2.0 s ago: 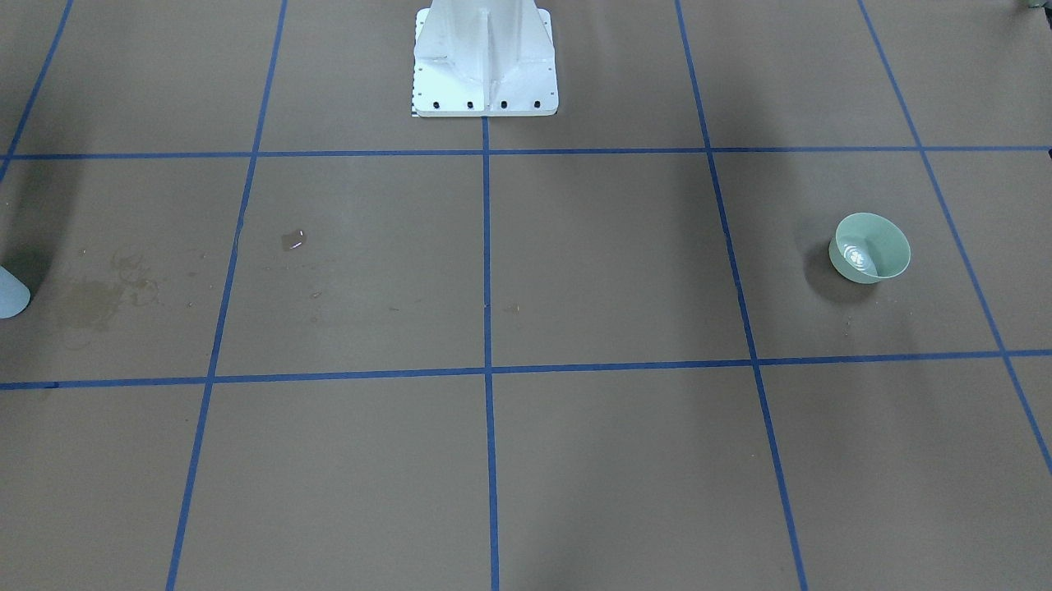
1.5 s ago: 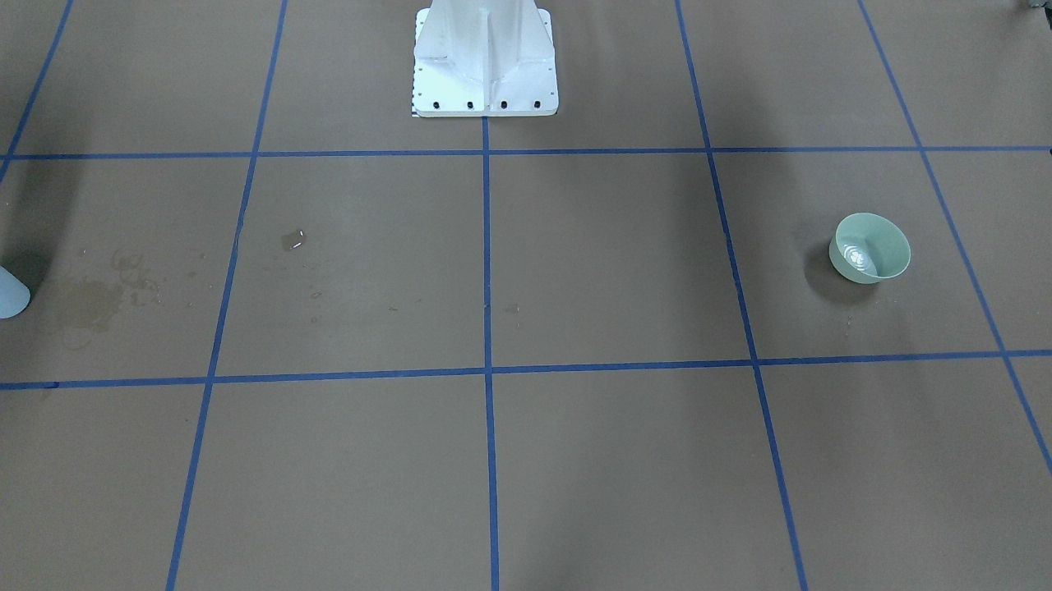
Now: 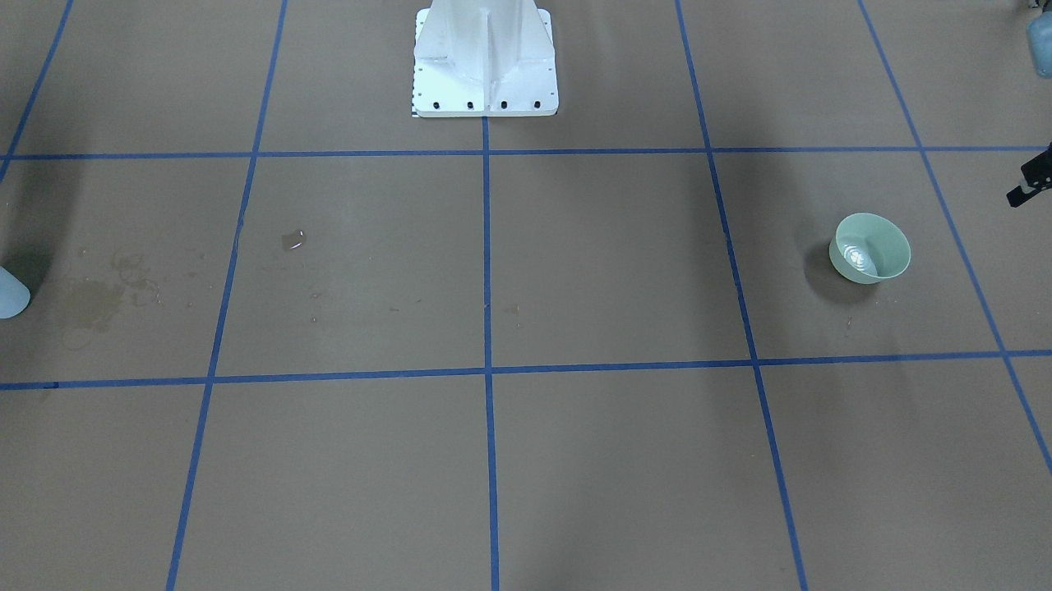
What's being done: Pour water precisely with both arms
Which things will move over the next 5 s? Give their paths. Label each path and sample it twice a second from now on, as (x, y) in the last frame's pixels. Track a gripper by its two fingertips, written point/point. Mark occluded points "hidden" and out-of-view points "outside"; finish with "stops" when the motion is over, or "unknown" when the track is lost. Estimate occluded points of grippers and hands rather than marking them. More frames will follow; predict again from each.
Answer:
mint green bowl: (870, 248) (870, 248) (871, 247) (872, 247) (861, 245) (803, 238) (746, 231) (661, 251) (569, 277) (483, 302) (485, 305)
robot's left gripper: outside/(1010, 203) (997, 234)/(945, 231) (936, 249)/(888, 247) (920, 251)/(878, 250) (888, 253)/(886, 252) (868, 239)/(866, 239) (800, 227)/(798, 228) (621, 242)/(619, 243) (536, 280)/(534, 281) (516, 294)/(514, 295) (527, 299)/(515, 303)

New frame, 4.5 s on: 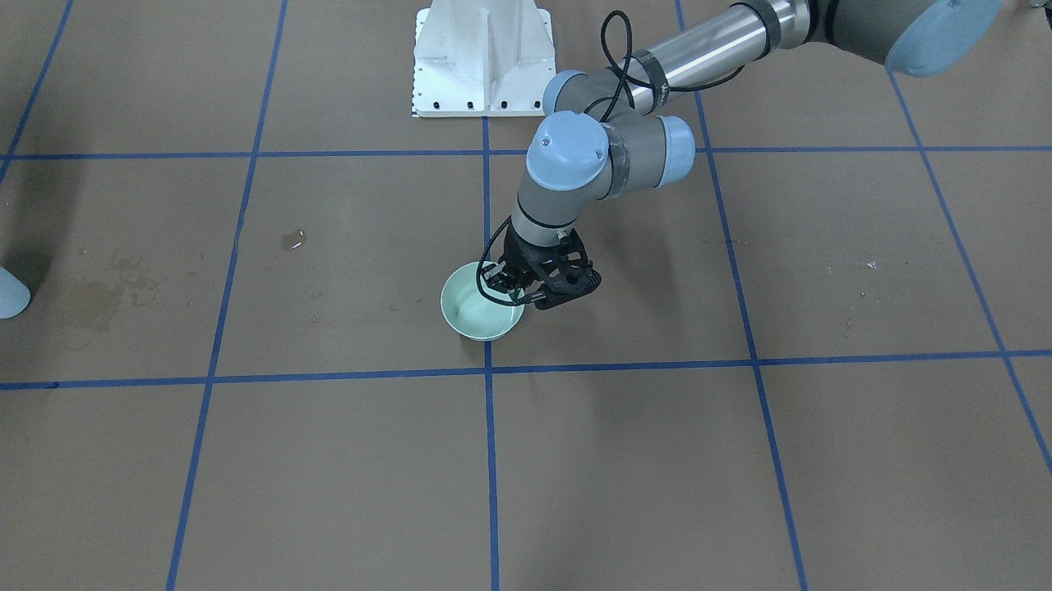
robot's left gripper: (515, 293)/(513, 294) (526, 299)/(516, 302) (548, 282)/(503, 298) (577, 266)/(520, 287) (579, 263)/(522, 284) (579, 262)/(522, 283) (580, 262)/(524, 283) (588, 266)/(533, 287) stops
robot's right gripper: outside outside outside outside outside outside (4, 231)/outside (16, 252)/outside (18, 267)/outside (25, 275)/outside (30, 283)/outside

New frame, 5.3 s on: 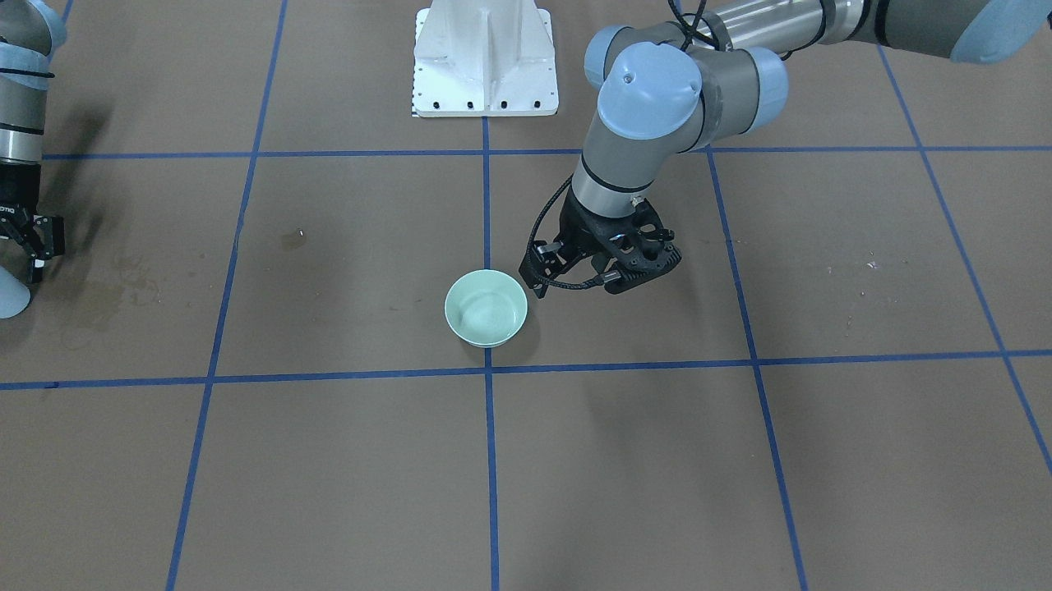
light blue cup: (3, 291) (3, 291) (3, 291) (2, 294) (8, 301) (21, 314) (35, 326) (128, 312) (243, 291) (345, 267) (407, 247)
robot's left gripper: (595, 269)/(540, 290) (595, 269)/(540, 290) (596, 269)/(541, 290) (596, 270)/(542, 291) (596, 270)/(541, 291) (598, 267)/(542, 285) (635, 268)/(578, 281) (726, 275)/(665, 282) (794, 284)/(731, 289) (801, 287)/(739, 292) (804, 289)/(742, 294)
robot's right gripper: (28, 284)/outside (27, 285)/outside (18, 292)/outside (16, 305)/outside outside outside (54, 343)/outside (194, 302)/(139, 339) (292, 280)/(247, 317) (381, 266)/(340, 299) (431, 241)/(395, 272)

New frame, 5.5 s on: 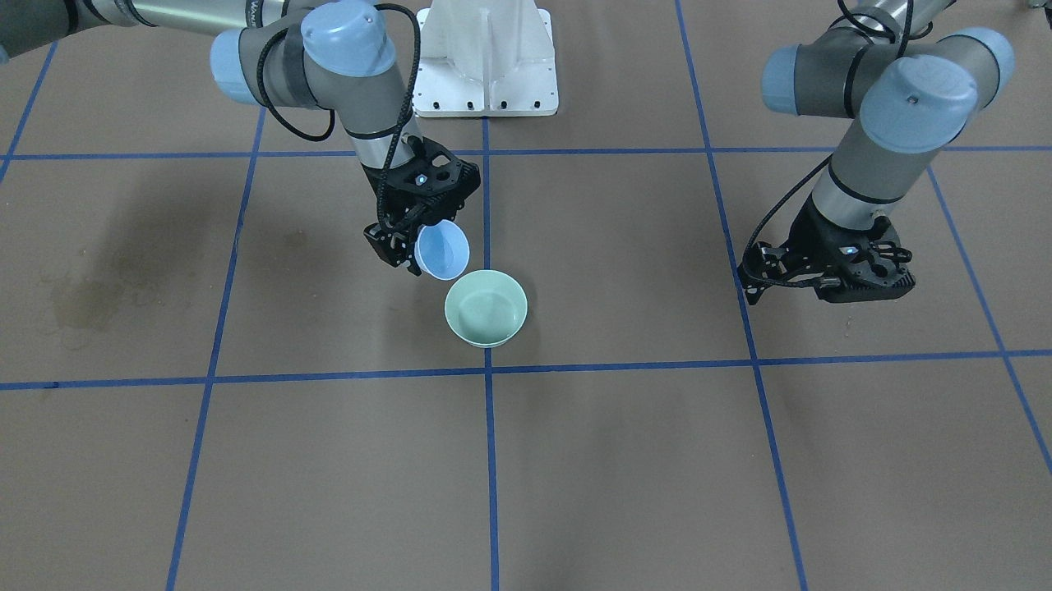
light blue cup: (439, 248) (457, 263) (459, 261) (459, 258) (461, 260) (463, 262) (444, 263) (411, 264) (294, 269) (141, 276) (33, 279)
robot's right gripper: (450, 243)/(417, 272) (461, 252)/(430, 281) (470, 256)/(439, 284) (459, 244)/(430, 273) (456, 241)/(427, 271) (458, 244)/(431, 274) (460, 262)/(429, 293) (447, 264)/(403, 293) (326, 291)/(264, 303) (140, 314)/(77, 302) (54, 311)/(2, 290)

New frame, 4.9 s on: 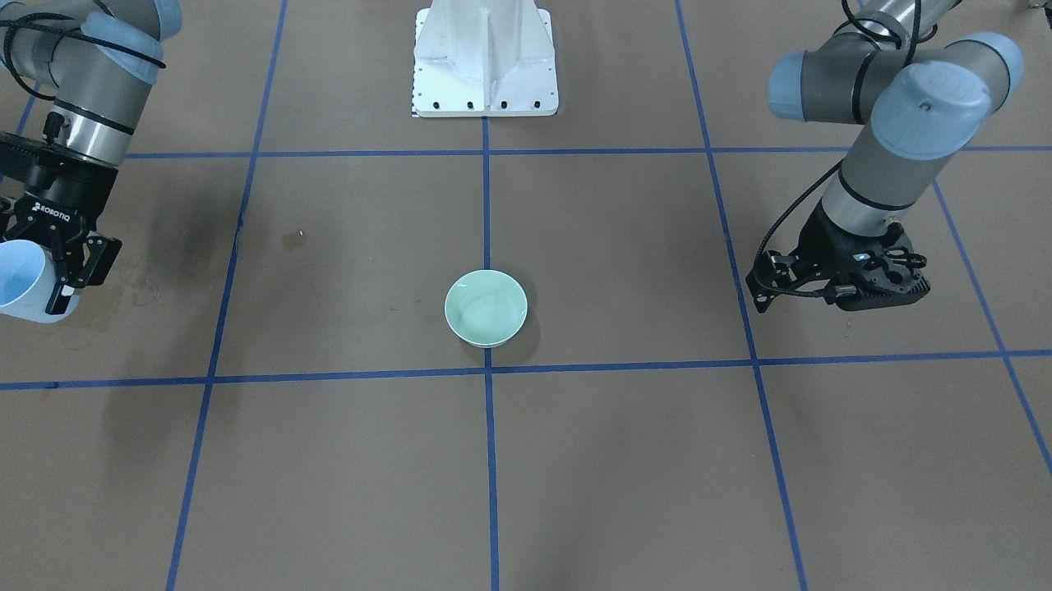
light blue cup: (28, 281) (46, 275) (64, 270) (71, 270) (75, 270) stops
robot's left gripper: (823, 300)/(760, 306) (823, 300)/(761, 307) (823, 301)/(760, 308) (822, 301)/(760, 308) (822, 301)/(760, 308) (821, 301)/(758, 308) (820, 301)/(758, 308) (820, 300)/(758, 307) (821, 300)/(758, 306) (809, 300)/(747, 306) (711, 295)/(655, 301)
robot's right gripper: (49, 312)/outside (81, 299)/(34, 279) (85, 295)/(39, 276) (91, 297)/(45, 279) (95, 297)/(50, 278) (99, 297)/(47, 277) (100, 293)/(42, 272) (99, 280)/(41, 261) (103, 267)/(44, 250) (100, 245)/(35, 229) (25, 247)/outside

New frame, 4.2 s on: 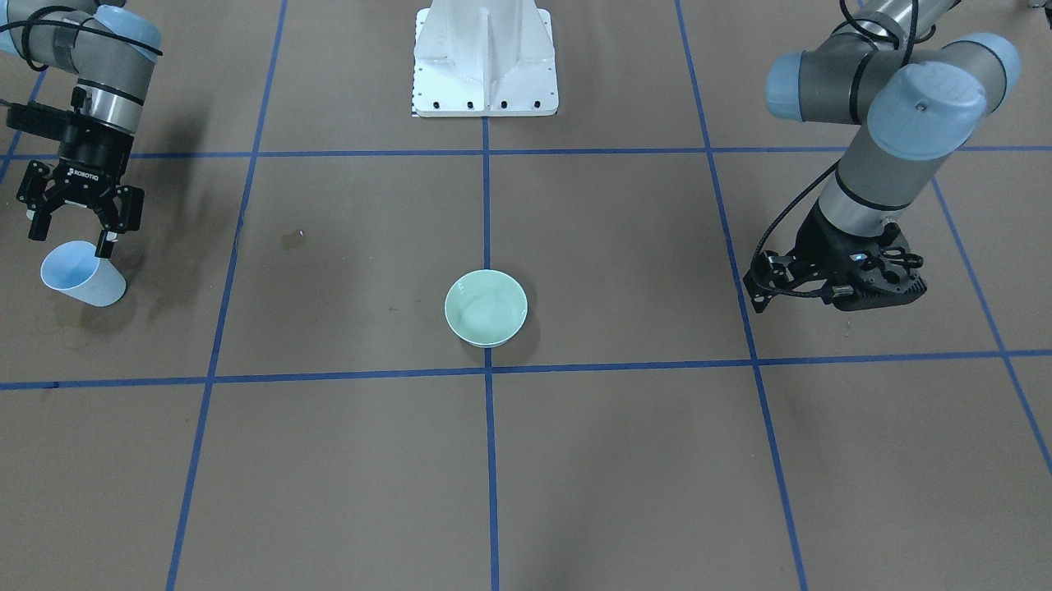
mint green bowl: (487, 309) (487, 309) (487, 309) (487, 309) (487, 309) (487, 309) (487, 309) (529, 306) (583, 303) (641, 298) (750, 269)
robot's left gripper: (820, 300)/(758, 306) (779, 300)/(719, 306) (672, 286)/(618, 291) (571, 268)/(517, 274) (544, 269)/(490, 278) (535, 279)/(492, 287) (535, 293)/(505, 300) (520, 305)/(519, 306) (542, 315)/(541, 315) (679, 297)/(678, 297) (813, 270)/(812, 270)
robot's right gripper: (97, 258)/(37, 241) (89, 240)/(19, 223) outside outside outside outside outside outside outside outside outside

